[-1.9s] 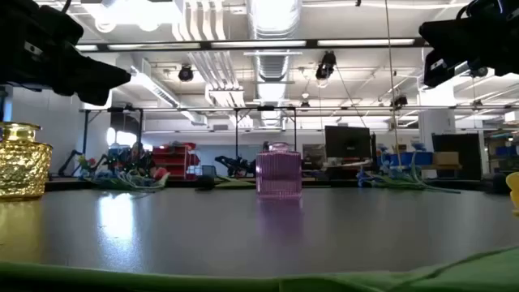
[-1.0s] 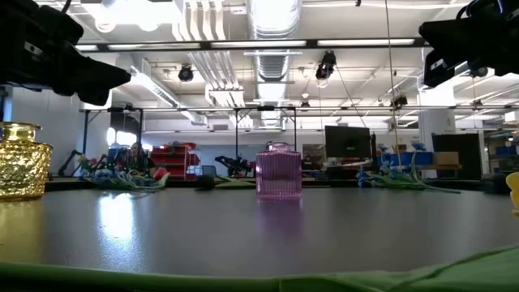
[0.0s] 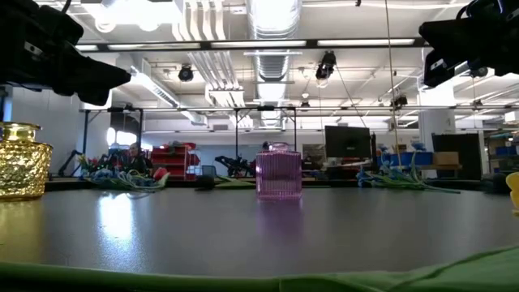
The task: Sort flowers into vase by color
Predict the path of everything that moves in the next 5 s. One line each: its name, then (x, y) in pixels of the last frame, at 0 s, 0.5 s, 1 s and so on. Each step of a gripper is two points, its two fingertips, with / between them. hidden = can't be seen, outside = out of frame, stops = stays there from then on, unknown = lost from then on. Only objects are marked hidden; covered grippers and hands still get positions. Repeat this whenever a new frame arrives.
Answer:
dark tulip: (500, 184) (500, 184) (500, 184) (500, 184) (500, 184) (501, 184) (454, 150) (375, 94) (312, 57) (289, 59) (283, 79)
left gripper: (130, 79)/(130, 75) (130, 79)/(130, 75) (130, 79)/(130, 75) (130, 79)/(130, 75) outside outside outside (122, 15)/(121, 6) (136, 13)/(135, 5) (145, 26)/(145, 18) (150, 41)/(152, 33)
right gripper: (419, 32)/(421, 27) (419, 40)/(424, 34) (429, 102)/(434, 99) (468, 154)/(473, 150) (482, 167)/(487, 164) (496, 181)/(501, 178) (453, 147)/(457, 144) (372, 82)/(376, 79) (319, 24)/(322, 21) (293, 18)/(296, 14) (279, 41)/(277, 34)

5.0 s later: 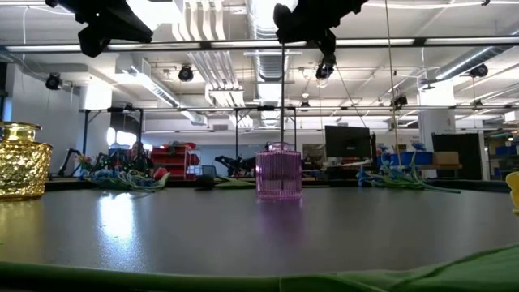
purple ribbed glass vase: (279, 172) (279, 172) (279, 172) (286, 172) (290, 172) stops
dark tulip: (283, 79) (297, 92) (316, 84) (300, 90) (300, 93) (312, 93) stops
blue flower bunch: (399, 174) (399, 174) (399, 174) (399, 174) (399, 174) (399, 174) (398, 174) (379, 152) (359, 59) hidden hidden
left gripper: (150, 41)/(152, 33) (146, 32)/(148, 24) (147, 31)/(148, 23) (146, 32)/(148, 25) (145, 34)/(147, 27) (142, 34)/(144, 26) (142, 15)/(144, 10) (139, 4)/(141, 0) (139, 3)/(141, 0) outside outside
right gripper: (279, 41)/(277, 34) (329, 49)/(324, 35) (400, 114)/(386, 112) (406, 128)/(392, 126) (412, 141)/(397, 140) (417, 166)/(400, 165) (416, 185)/(404, 184) (392, 162)/(386, 161) (366, 74)/(363, 71) outside outside

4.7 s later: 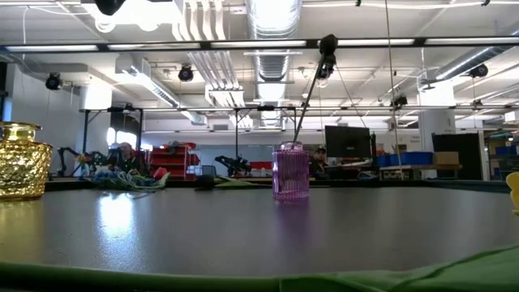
blue flower bunch: hidden hidden (276, 19) (272, 31) (267, 46) (271, 53) (265, 58) (260, 61) (262, 60) stops
left gripper: outside outside outside outside outside (150, 39)/(155, 31) (153, 46)/(159, 39) (156, 51)/(162, 45) stops
right gripper: outside outside (279, 38)/(279, 31) (274, 55)/(274, 48) (274, 69)/(271, 60) (308, 61)/(300, 47) outside outside outside (285, 167)/(277, 166) (287, 183)/(281, 182)

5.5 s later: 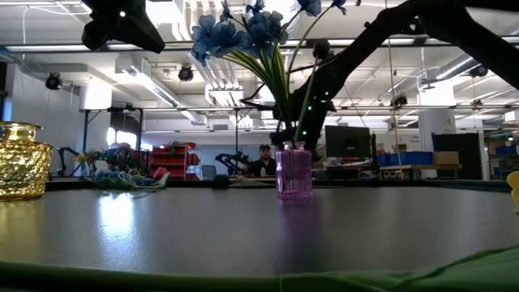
dark tulip with leaf: (258, 182) (334, 184) (344, 185) (345, 185) (335, 167) (323, 109) hidden (295, 6) (294, 28) (291, 65) (288, 73)
left gripper: (159, 53)/(165, 46) (159, 53)/(165, 46) (159, 53)/(165, 46) (159, 53)/(165, 46) (160, 52)/(166, 45) (161, 51)/(166, 43) (161, 50)/(167, 42) (159, 50)/(165, 42) (157, 54)/(163, 46) (156, 60)/(161, 52) (152, 63)/(158, 55)
right gripper: (305, 182)/(300, 182) (368, 182)/(363, 182) (351, 182)/(345, 180) (329, 185)/(324, 183) (318, 171)/(314, 169) (312, 101)/(308, 98) outside outside outside (287, 18)/(288, 13) (283, 38)/(284, 32)

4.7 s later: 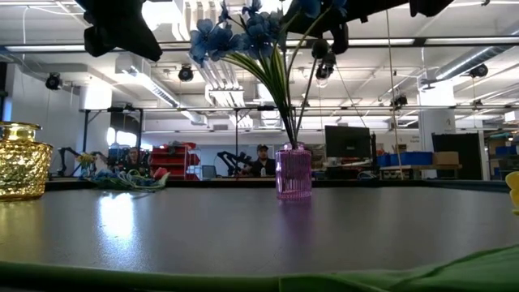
dark tulip with leaf: (287, 71) (290, 75) (294, 82) (300, 91) stops
blue flower bunch: (122, 179) (122, 179) (122, 179) (122, 179) (122, 179) (124, 175) (128, 168) (132, 161) (179, 65) (230, 26) (269, 40)
left gripper: (156, 61)/(161, 54) (149, 65)/(155, 57) (140, 73)/(147, 66) (129, 110)/(136, 106) (112, 151)/(130, 147) (112, 162)/(130, 159) (121, 160)/(133, 158) (130, 158)/(136, 157) (182, 76)/(186, 71) (234, 40)/(236, 34) (270, 65)/(271, 59)
right gripper: (282, 29)/(283, 24) (284, 46)/(285, 40) (301, 55)/(298, 45) (318, 36)/(315, 29) (322, 23)/(320, 18) outside outside outside outside outside outside

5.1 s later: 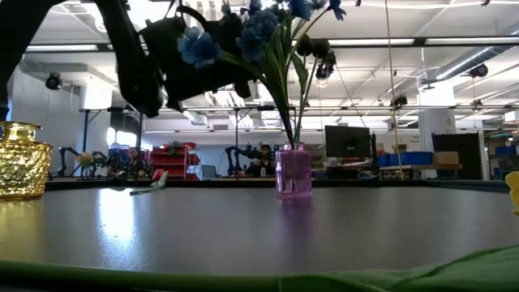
dark tulip: (307, 97) (306, 97) (302, 99) (298, 100) stops
blue flower bunch: (257, 62) (268, 60) (270, 62) (272, 64) (270, 66) (266, 67) stops
dark tulip with leaf: (302, 94) (300, 94) (298, 97) (293, 98) (290, 98) stops
blue flower bunch: (274, 42) (290, 47) (286, 50) (293, 57) (298, 65) (304, 77) (312, 92) stops
pinkish-red tulip: (156, 182) (156, 182) (156, 182) (156, 182) (156, 182) (156, 182) (156, 182) (156, 182) (156, 182) (156, 176) (157, 171)
left gripper: (274, 69)/(276, 63) (285, 71)/(287, 66) (284, 71)/(285, 66) (285, 82)/(285, 76) (281, 93)/(272, 95) (258, 103)/(232, 112) (221, 107)/(193, 103) (189, 142)/(186, 139) (157, 176)/(178, 175) (163, 174)/(178, 173) (175, 165)/(180, 164)

